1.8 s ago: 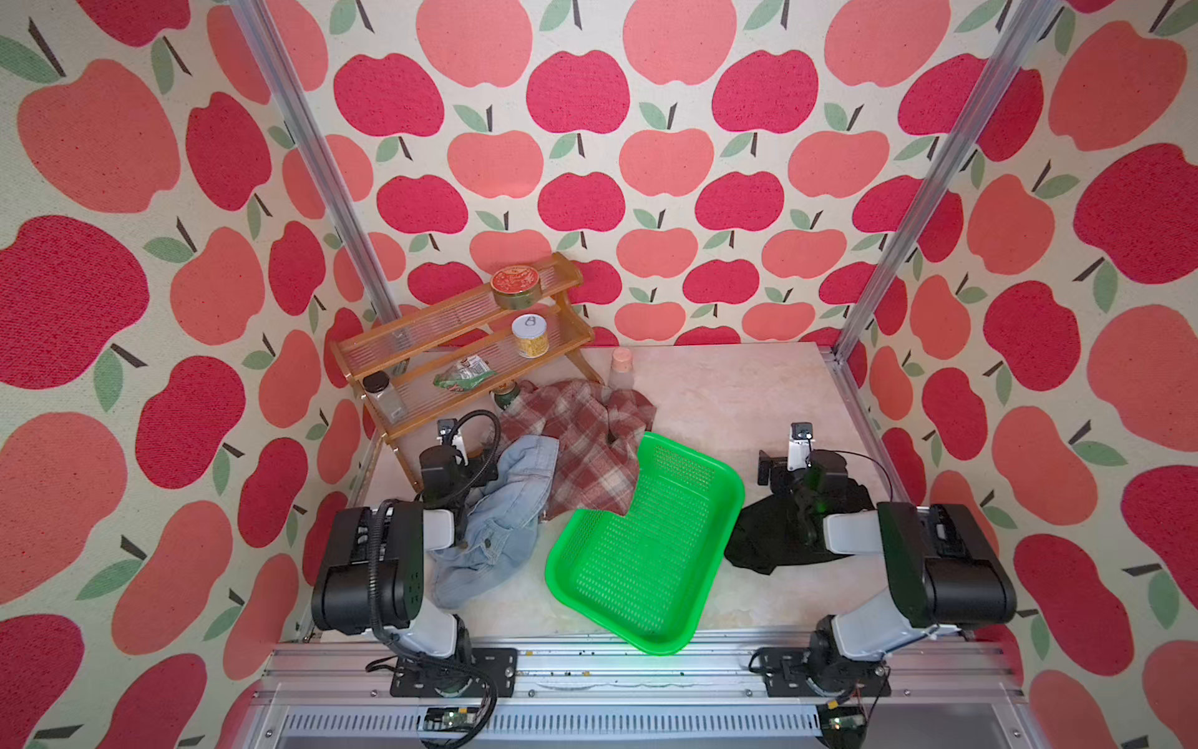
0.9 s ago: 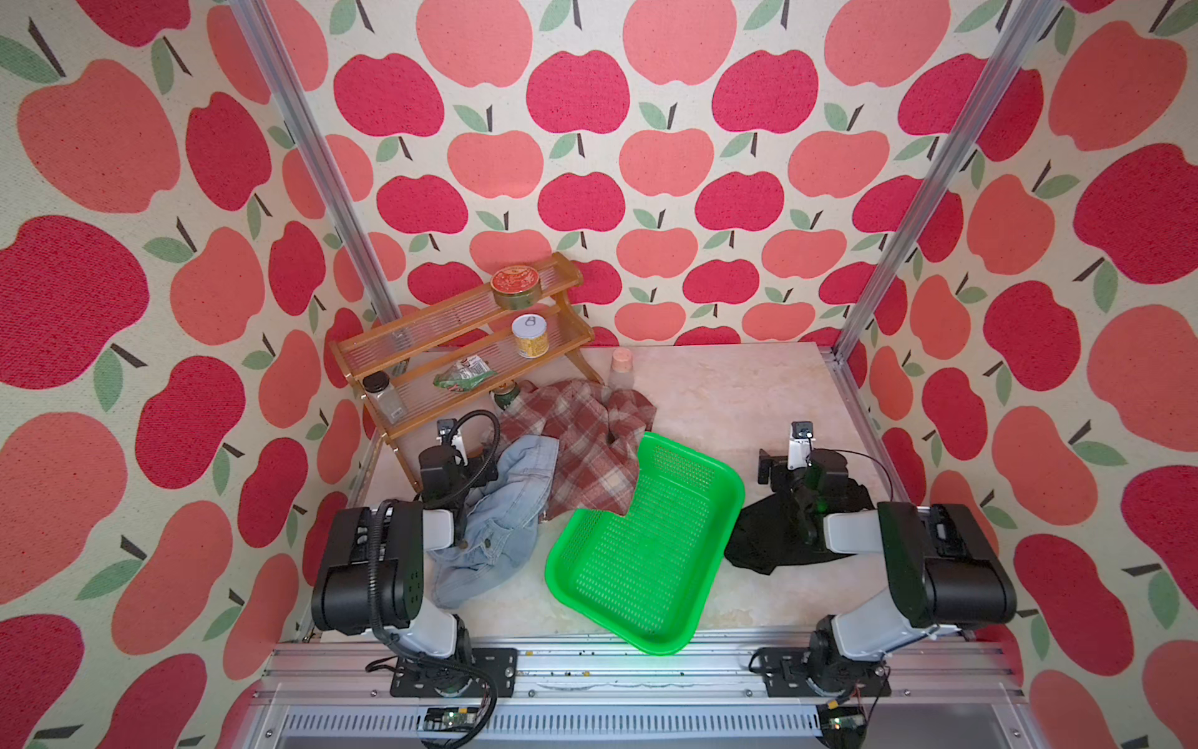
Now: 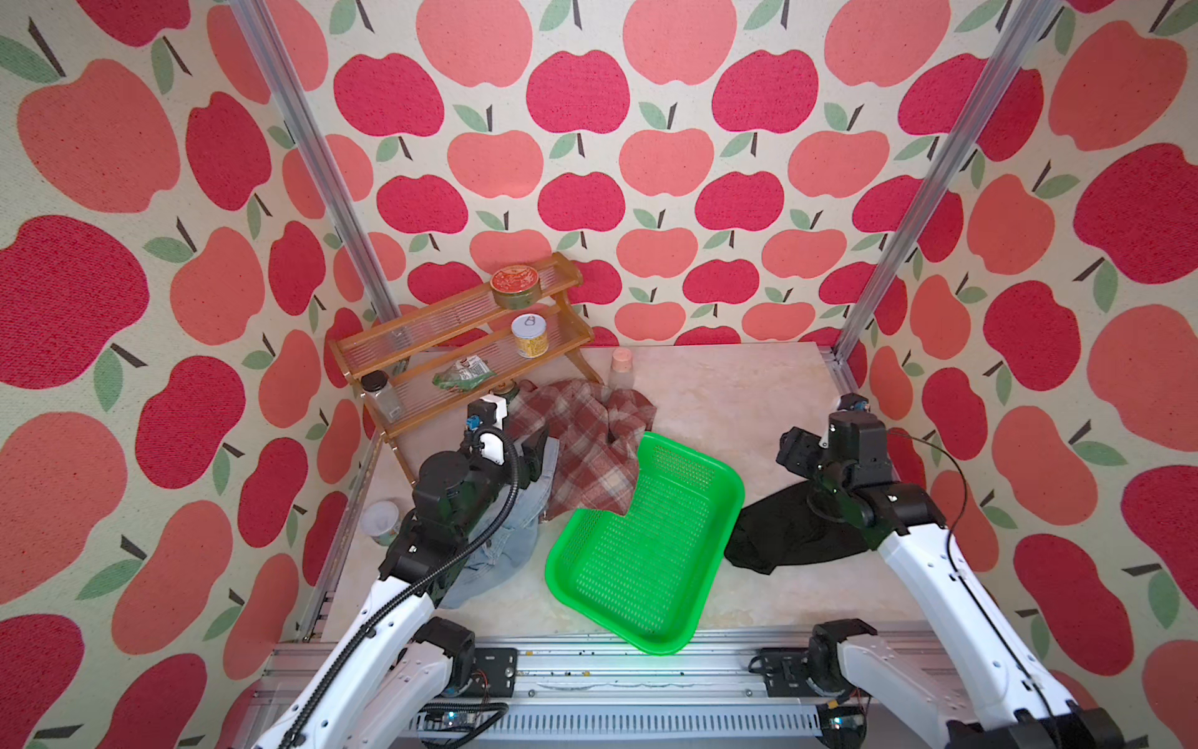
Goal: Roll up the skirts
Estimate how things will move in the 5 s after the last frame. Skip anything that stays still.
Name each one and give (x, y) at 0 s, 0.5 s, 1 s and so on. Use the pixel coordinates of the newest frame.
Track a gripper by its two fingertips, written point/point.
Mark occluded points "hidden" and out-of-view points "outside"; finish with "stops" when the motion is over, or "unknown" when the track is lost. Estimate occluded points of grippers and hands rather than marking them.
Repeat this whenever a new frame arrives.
green plastic basket: (646, 543) (646, 543) (648, 541) (668, 526) (716, 478) (750, 419) (769, 385) (786, 369) stops
robot's left gripper: (510, 416)/(546, 427) (543, 455)/(577, 468) (548, 460)/(582, 474) (548, 459)/(583, 473) (551, 458)/(586, 472) (547, 459)/(582, 473) (549, 455)/(583, 468) (556, 458)/(588, 472) (558, 467)/(590, 481) (608, 477)/(637, 502) (679, 491)/(697, 513)
robot's right gripper: (782, 437)/(817, 452) (721, 499)/(749, 509) (713, 508)/(730, 515) (731, 489)/(735, 491) (805, 476)/(808, 480) (827, 420)/(830, 424) (840, 400)/(842, 404) (854, 391)/(855, 395) (838, 376)/(844, 406) (794, 400)/(825, 425) (811, 421)/(851, 441)

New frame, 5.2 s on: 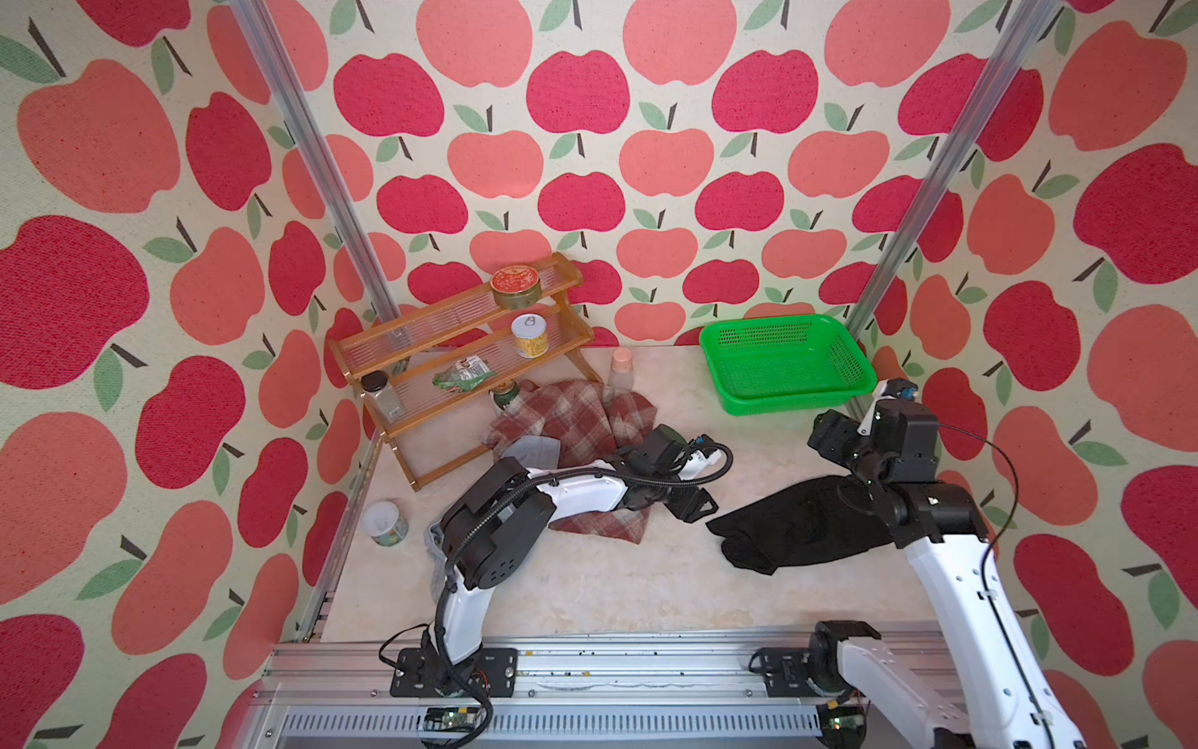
black skirt: (801, 524) (801, 524) (801, 524) (754, 496) (709, 472) (702, 468) (702, 468) (696, 462) (714, 447) (754, 433) (746, 431)
robot's left gripper: (699, 492)/(717, 510) (700, 520)/(719, 532) (715, 528)/(723, 532) (701, 471)/(702, 472) (677, 431)/(677, 432) (651, 422)/(652, 422) (650, 421)/(651, 421) (636, 417)/(636, 417) (625, 387)/(626, 387) (674, 360)/(675, 361) (642, 450)/(661, 461)
robot's right gripper: (818, 417)/(856, 437) (822, 417)/(859, 437) (820, 417)/(857, 436) (794, 434)/(825, 448) (738, 463)/(767, 470) (695, 462)/(717, 469) (669, 475)/(692, 480) (689, 464)/(689, 464) (816, 428)/(816, 428) (848, 386)/(849, 386) (791, 496)/(812, 511)

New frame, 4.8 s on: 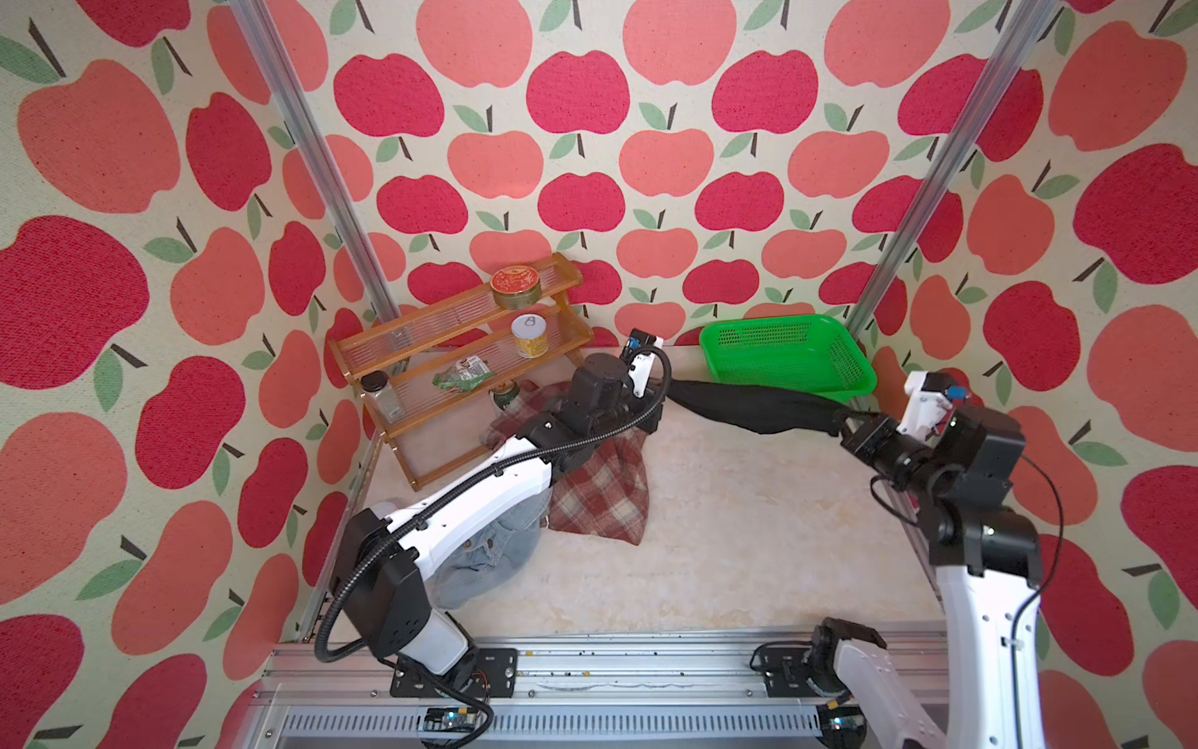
black skirt: (754, 406) (733, 468) (724, 492) stops
robot's left gripper: (666, 386)/(669, 387) (630, 449)/(650, 459) (615, 447)/(623, 449) (622, 477)/(640, 484) (620, 490)/(637, 497) (627, 467)/(644, 474) (634, 478)/(642, 481) (630, 483)/(643, 489) (637, 489)/(638, 489) (659, 496)/(660, 497) (656, 508)/(657, 509)
robot's right gripper: (832, 417)/(832, 417) (788, 502)/(814, 520) (728, 401)/(753, 412) (695, 406)/(720, 415) (707, 412)/(733, 422) (712, 413)/(737, 424) (717, 413)/(742, 424) (714, 403)/(739, 414) (707, 392)/(731, 403) (682, 405)/(706, 412) (673, 412)/(695, 415)

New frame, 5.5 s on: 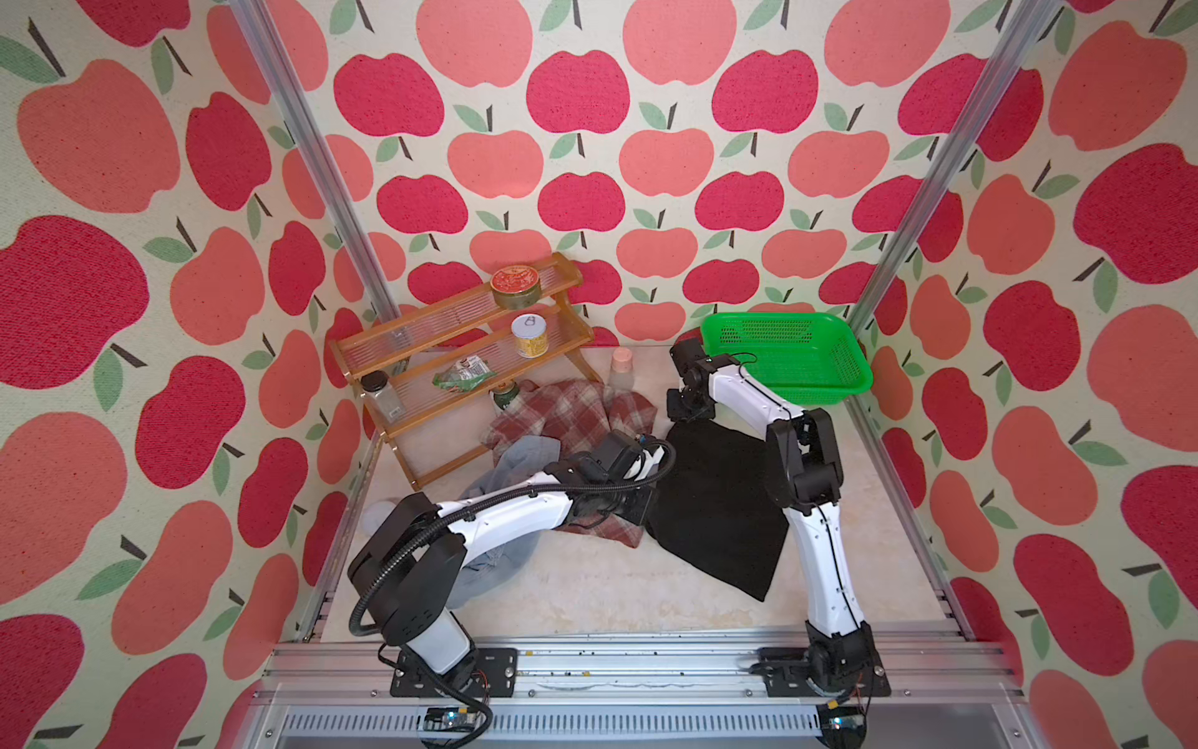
black skirt: (723, 502) (713, 496) (702, 491) (699, 490) (704, 492) stops
robot's left gripper: (655, 506)/(656, 506) (653, 502)/(654, 502) (642, 490)/(643, 490) (695, 523)/(696, 523) (739, 528)/(739, 529) (743, 543)/(744, 545) (737, 535)/(751, 550) (663, 505)/(680, 518) (653, 470)/(670, 478) (666, 438)/(682, 443) (678, 433)/(693, 437)
robot's right gripper: (678, 417)/(692, 418) (681, 420)/(684, 420) (661, 389)/(662, 390) (707, 416)/(708, 417) (725, 420)/(726, 421) (741, 431)/(743, 431) (737, 425)/(759, 439) (733, 485)/(753, 497) (737, 517)/(760, 527) (729, 550)/(756, 563) (730, 552)/(743, 558)

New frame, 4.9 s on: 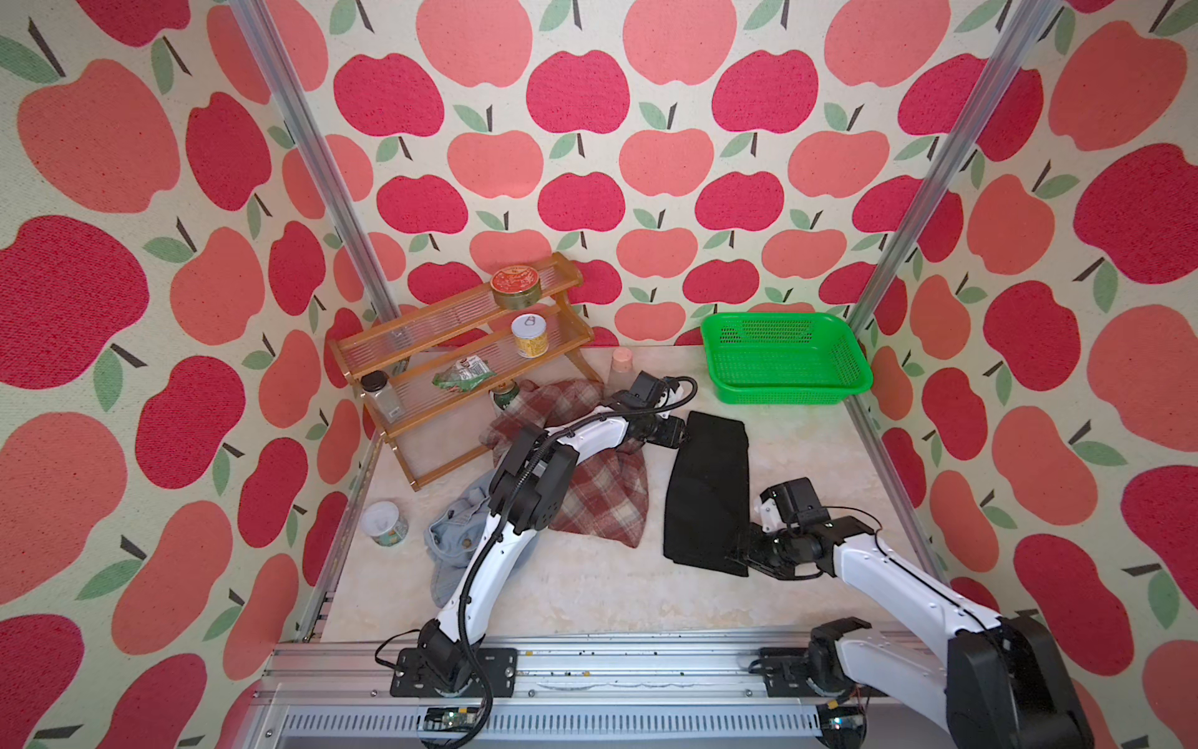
black skirt: (708, 494) (711, 494) (711, 494) (706, 493) (708, 474) (715, 478) (716, 478) (715, 477) (715, 477) (711, 474) (700, 468)
robot's left gripper: (674, 434)/(689, 438) (690, 431)/(705, 435) (701, 434)/(706, 435) (677, 441)/(679, 441) (642, 455)/(649, 456) (667, 416)/(683, 431) (728, 502)/(729, 529) (753, 525)/(748, 550) (769, 515)/(763, 537) (771, 523)/(770, 524) (720, 492)/(721, 493)
robot's right gripper: (726, 549)/(745, 558) (736, 558)/(737, 559) (737, 558)/(738, 559) (752, 540)/(753, 541) (772, 472)/(775, 472) (763, 453)/(798, 465) (797, 452)/(828, 474) (802, 451)/(830, 475) (807, 445)/(835, 469) (807, 449)/(836, 473) (796, 466)/(821, 488)

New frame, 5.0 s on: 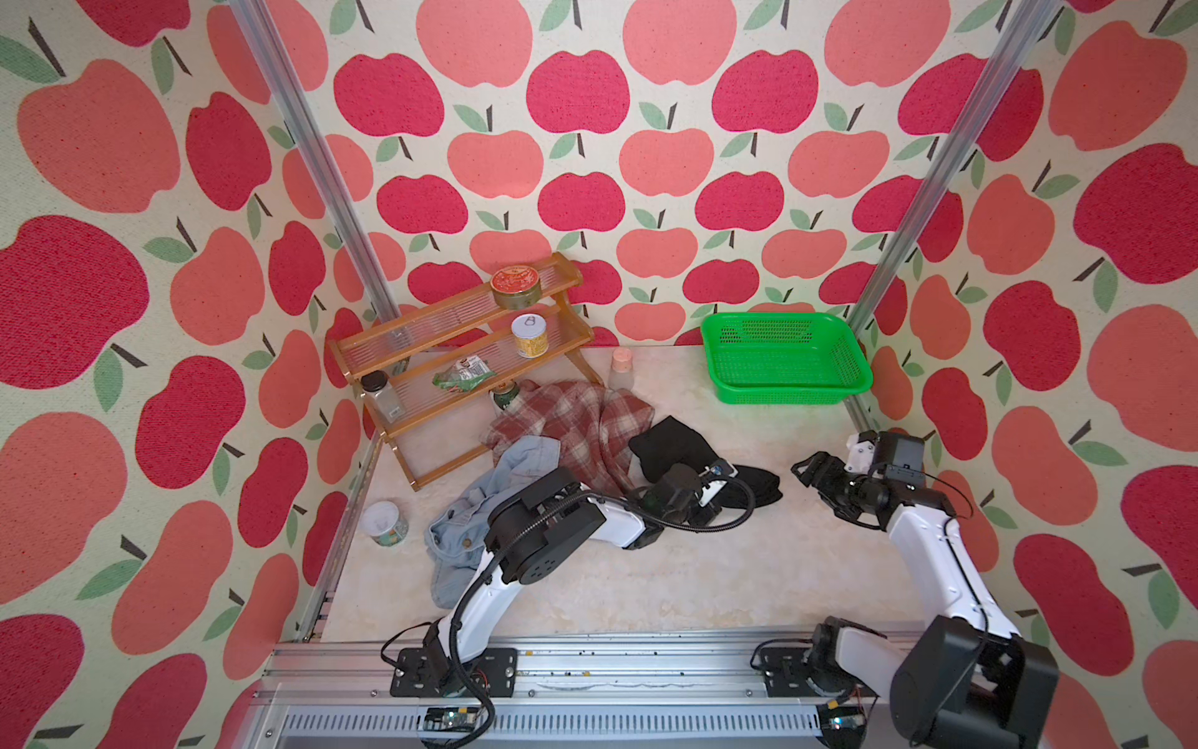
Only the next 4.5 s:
black skirt: (700, 468) (696, 464) (693, 461) (685, 468) (681, 468) (672, 442) (687, 455) (685, 472) (693, 489) (699, 498)
robot's left gripper: (720, 492)/(721, 493) (707, 461)/(708, 462) (682, 455)/(683, 455) (671, 465)/(673, 466) (665, 455)/(666, 455) (682, 402)/(684, 403) (707, 426)/(709, 427) (732, 458)/(734, 459) (762, 548)/(764, 550) (781, 560)/(788, 582)
robot's right gripper: (796, 466)/(821, 488) (781, 471)/(805, 491) (750, 485)/(773, 502) (735, 476)/(755, 495) (731, 472)/(735, 477) (730, 417)/(732, 419) (727, 475)/(736, 486) (755, 497)/(765, 507) (798, 478)/(808, 495) (798, 469)/(810, 488)

